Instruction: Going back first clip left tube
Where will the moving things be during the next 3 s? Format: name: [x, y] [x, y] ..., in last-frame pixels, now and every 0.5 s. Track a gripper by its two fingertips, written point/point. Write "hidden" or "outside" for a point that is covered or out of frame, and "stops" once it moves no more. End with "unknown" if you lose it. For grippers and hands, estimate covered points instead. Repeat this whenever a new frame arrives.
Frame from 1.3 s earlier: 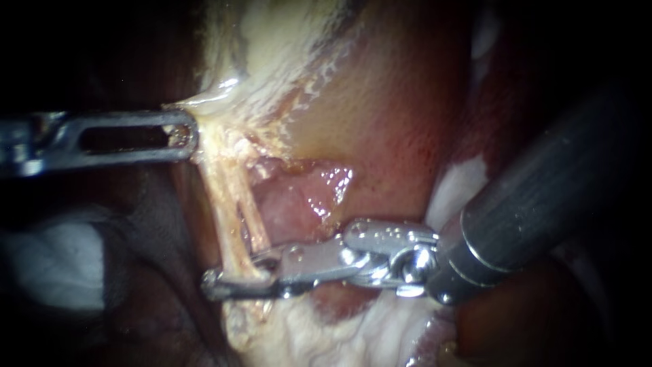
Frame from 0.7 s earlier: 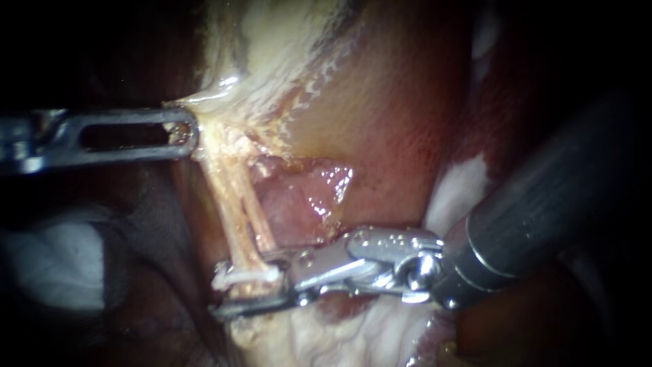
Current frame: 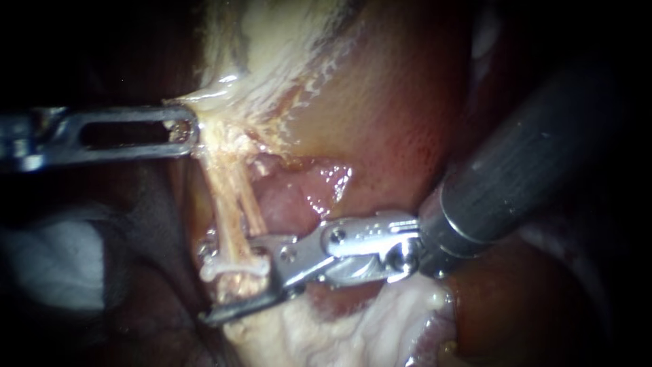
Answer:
white surgical clip: [235, 268] [240, 269] [241, 269] [240, 269] [247, 272] [272, 279] [286, 283]
pale gallbladder with tubes: [262, 111] [263, 111] [263, 111] [263, 111] [269, 114] [288, 120] [302, 122]
left gripper: [197, 127]/[195, 137] [197, 129]/[195, 138] [197, 129]/[195, 139] [198, 129]/[196, 139] [206, 134]/[204, 144] [245, 146]/[243, 155] [283, 147]/[281, 156]
right gripper: [204, 247]/[203, 319] [231, 249]/[243, 323] [302, 230]/[318, 307] [375, 206]/[392, 284] [394, 185]/[409, 265] [401, 180]/[415, 263] [402, 182]/[416, 264]

